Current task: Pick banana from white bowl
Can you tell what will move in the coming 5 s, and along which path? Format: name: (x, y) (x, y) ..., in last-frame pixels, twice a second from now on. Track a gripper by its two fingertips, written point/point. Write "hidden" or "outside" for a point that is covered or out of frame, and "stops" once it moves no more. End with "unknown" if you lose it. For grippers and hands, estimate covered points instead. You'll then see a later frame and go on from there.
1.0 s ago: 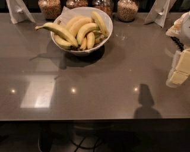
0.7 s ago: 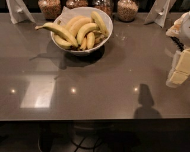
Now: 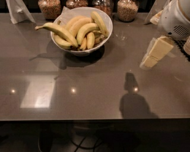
robot gripper: (144, 69)/(141, 65) (128, 52)/(126, 50) (121, 42)/(118, 40) (110, 38)/(109, 35) (95, 30)/(96, 27) (92, 24)/(96, 20) (93, 19)/(98, 14) (93, 21)/(99, 16) (94, 23)/(101, 18) (94, 24)/(101, 19) (95, 25)/(101, 20)

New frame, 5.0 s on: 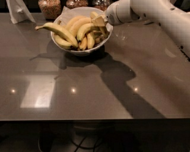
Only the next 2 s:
yellow banana: (100, 24) (102, 19) (105, 15) (108, 12) (110, 9)
robot gripper: (95, 25)/(101, 20) (97, 20)/(103, 14) (100, 16)/(105, 11) (102, 13)/(108, 8) (105, 11)/(111, 5)

